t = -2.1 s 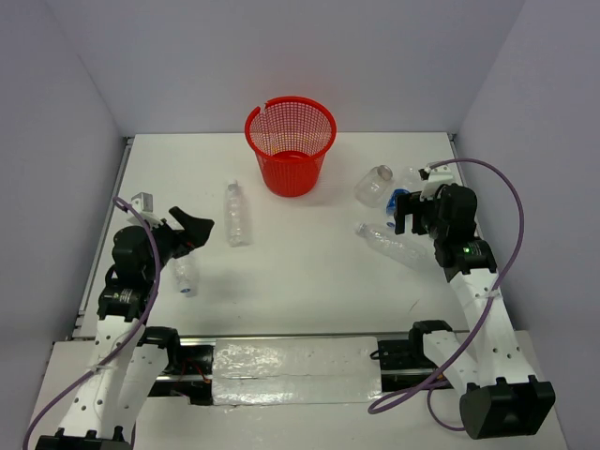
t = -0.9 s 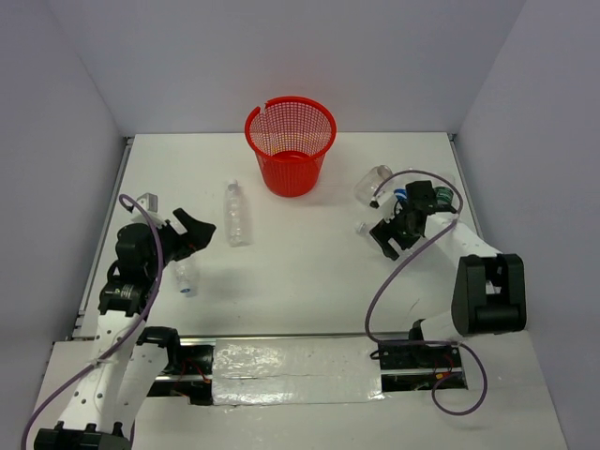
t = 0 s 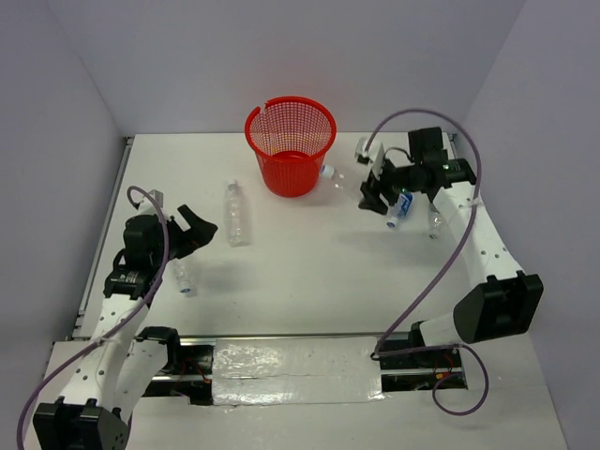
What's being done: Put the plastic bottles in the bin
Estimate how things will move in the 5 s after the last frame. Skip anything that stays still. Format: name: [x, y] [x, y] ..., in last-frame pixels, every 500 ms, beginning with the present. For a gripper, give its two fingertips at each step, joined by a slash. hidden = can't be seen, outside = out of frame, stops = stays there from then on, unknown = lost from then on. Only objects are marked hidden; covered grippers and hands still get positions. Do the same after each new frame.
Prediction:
large clear bottle: [356, 184] [305, 118] [293, 145] stops
clear bottle with blue-white cap: [183, 265] [183, 265] [183, 265] [183, 265] [181, 262] [198, 232] [236, 176] [284, 111] [295, 133] [308, 137] [308, 137]
robot's left gripper: [190, 237]/[214, 226] [185, 244]/[209, 230] [176, 252]/[202, 236] [164, 248]/[193, 232] [162, 253]/[189, 243] [177, 244]/[197, 236] [230, 166]/[245, 161] [277, 87]/[293, 84] [274, 92]/[301, 89] [243, 92]/[275, 90] [199, 197]/[229, 192]
robot's right gripper: [358, 206]/[366, 186] [286, 118]/[299, 100] [281, 122]/[303, 103] [329, 187]/[343, 155] [355, 212]/[372, 185] [356, 221]/[373, 194] [360, 233]/[378, 206] [364, 234]/[384, 209] [365, 233]/[387, 212] [383, 199]/[413, 202] [398, 183]/[426, 190]

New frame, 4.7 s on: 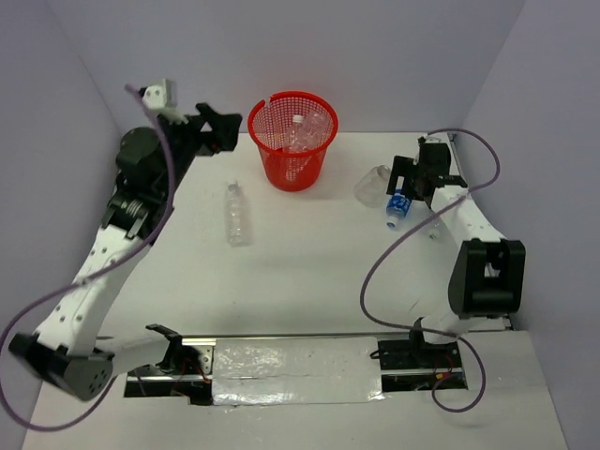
blue-label bottle: [401, 198] [401, 198] [407, 192] [374, 157] [313, 102] [294, 127] [279, 148] stops
clear bottle with white cap: [236, 215] [236, 215] [236, 215] [236, 215] [236, 215] [236, 215] [236, 215] [236, 214] [235, 211] [233, 165] [265, 118]
robot's left gripper: [206, 116]/[240, 114] [196, 229]/[223, 220] [200, 240]/[225, 227] [206, 243]/[230, 230] [207, 247]/[230, 234] [204, 252]/[227, 238] [209, 231]/[235, 219] [221, 211]/[247, 204] [225, 216]/[245, 211] [218, 182]/[238, 178] [271, 109]/[290, 108]
robot's right gripper: [391, 189]/[421, 195] [399, 181]/[425, 188] [399, 191]/[415, 196] [380, 138]/[396, 134] [288, 78]/[304, 64] [272, 86]/[301, 78] [302, 112]/[320, 95] [343, 207]/[356, 183] [350, 215]/[364, 193] [357, 212]/[374, 190] [364, 215]/[382, 194]

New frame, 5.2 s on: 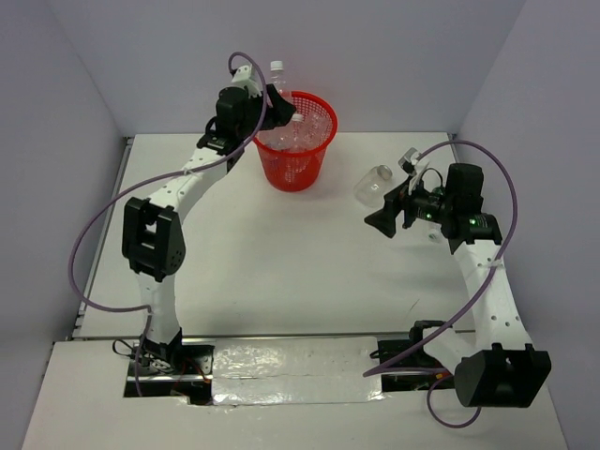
clear bottle with white cap: [280, 106] [297, 119] [291, 131] stops
wide clear plastic jar: [373, 186] [373, 186] [373, 186] [373, 186] [374, 186] [377, 187] [374, 157] [323, 111] [304, 124] stops
robot's left gripper: [276, 109]/[294, 106] [278, 102]/[302, 99] [275, 103]/[301, 101] [212, 154]/[240, 152] [199, 239]/[221, 228] [202, 249]/[223, 234] stops
robot's right gripper: [365, 218]/[384, 197] [365, 219]/[383, 200] [366, 212]/[388, 203] [373, 178]/[397, 190] [371, 172]/[393, 187] [370, 174]/[387, 186] [365, 159]/[384, 168] [297, 84]/[319, 69] [283, 111]/[305, 101] [285, 108]/[311, 97] [376, 134]/[404, 129]

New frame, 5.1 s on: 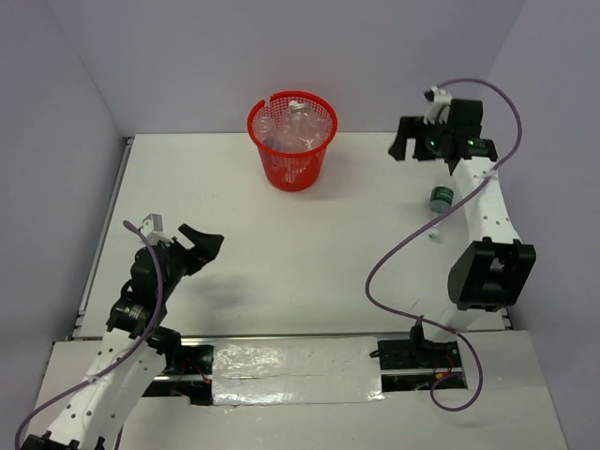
green-label bottle: [441, 204] [441, 204] [441, 204] [441, 204] [423, 196] [365, 173] [316, 172] [305, 183] [299, 183] [293, 175] [258, 106]
robot's left gripper: [200, 249]/[221, 236] [210, 248]/[231, 235] [209, 249]/[230, 237] [210, 249]/[230, 236] [234, 239]/[248, 233] [265, 224]/[276, 225] [298, 206]/[308, 210] [311, 202]/[317, 206] [321, 203]/[323, 205] [307, 196]/[315, 198] [254, 120]/[268, 114]
robot's right gripper: [389, 151]/[418, 149] [439, 217]/[471, 223] [436, 193]/[465, 201] [431, 200]/[450, 206] [417, 196]/[430, 199] [348, 171]/[356, 165] [302, 170]/[306, 163] [298, 182]/[301, 176] [293, 186]/[295, 180] [305, 177]/[313, 163] [362, 174]/[377, 157]

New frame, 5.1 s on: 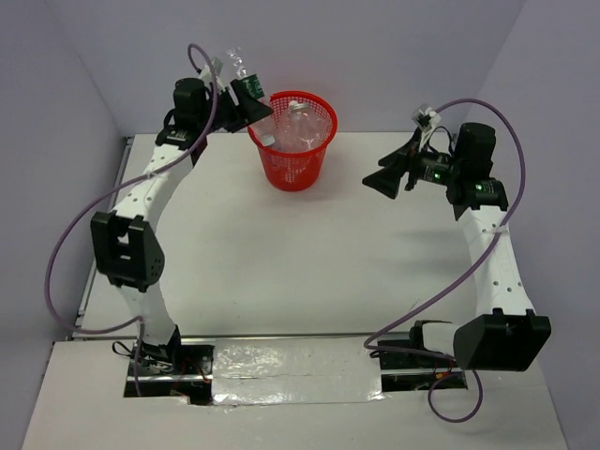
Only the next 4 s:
green-label bottle: [253, 97] [263, 99] [270, 105] [270, 105] [271, 108] [273, 112] stops
robot's left gripper: [257, 117]/[271, 110] [269, 121]/[282, 112] [276, 129]/[289, 118] [274, 129]/[289, 116] [272, 133]/[288, 120] [266, 131]/[283, 119] [243, 138]/[267, 127] [205, 179]/[231, 174] [189, 216]/[215, 214]
robot's right gripper: [363, 179]/[378, 161] [367, 189]/[382, 175] [367, 192]/[381, 179] [366, 193]/[380, 181] [365, 195]/[380, 183] [365, 195]/[380, 184] [366, 199]/[382, 187] [379, 199]/[403, 184] [397, 192]/[431, 183]

